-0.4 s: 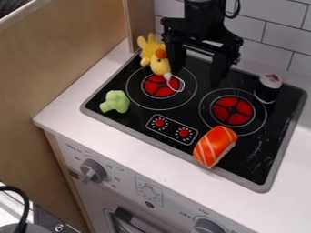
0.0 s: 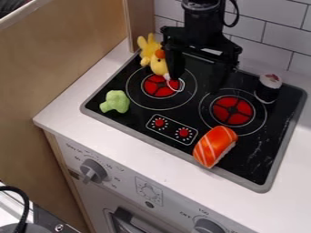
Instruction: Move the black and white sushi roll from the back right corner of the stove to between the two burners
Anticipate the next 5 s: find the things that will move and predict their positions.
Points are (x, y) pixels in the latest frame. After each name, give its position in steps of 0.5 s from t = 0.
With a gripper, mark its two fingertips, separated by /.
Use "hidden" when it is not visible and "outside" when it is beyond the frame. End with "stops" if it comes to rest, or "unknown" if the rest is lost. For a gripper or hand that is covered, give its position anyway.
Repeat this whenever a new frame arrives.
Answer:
black and white sushi roll: (268, 89) (268, 89) (268, 89) (268, 89) (268, 88) (265, 85) (256, 73) (246, 61) (237, 49) (214, 53) (190, 57)
black robot gripper: (175, 80)/(213, 92) (193, 82)/(233, 95) (211, 84)/(253, 97) (228, 86)/(271, 99) (240, 88)/(283, 101) (244, 96)/(285, 108) (237, 85)/(272, 95) (229, 75)/(259, 82) (222, 64)/(246, 69) (199, 67)/(222, 73) (177, 70)/(198, 76)

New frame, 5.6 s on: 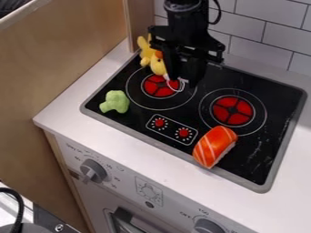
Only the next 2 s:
black and white sushi roll: (184, 69) (184, 82) (183, 90) (184, 92) (185, 94)
black robot gripper: (173, 81)/(193, 87) (169, 91)/(192, 99) (166, 92)/(194, 100) (165, 76)/(199, 86) (164, 60)/(204, 72)

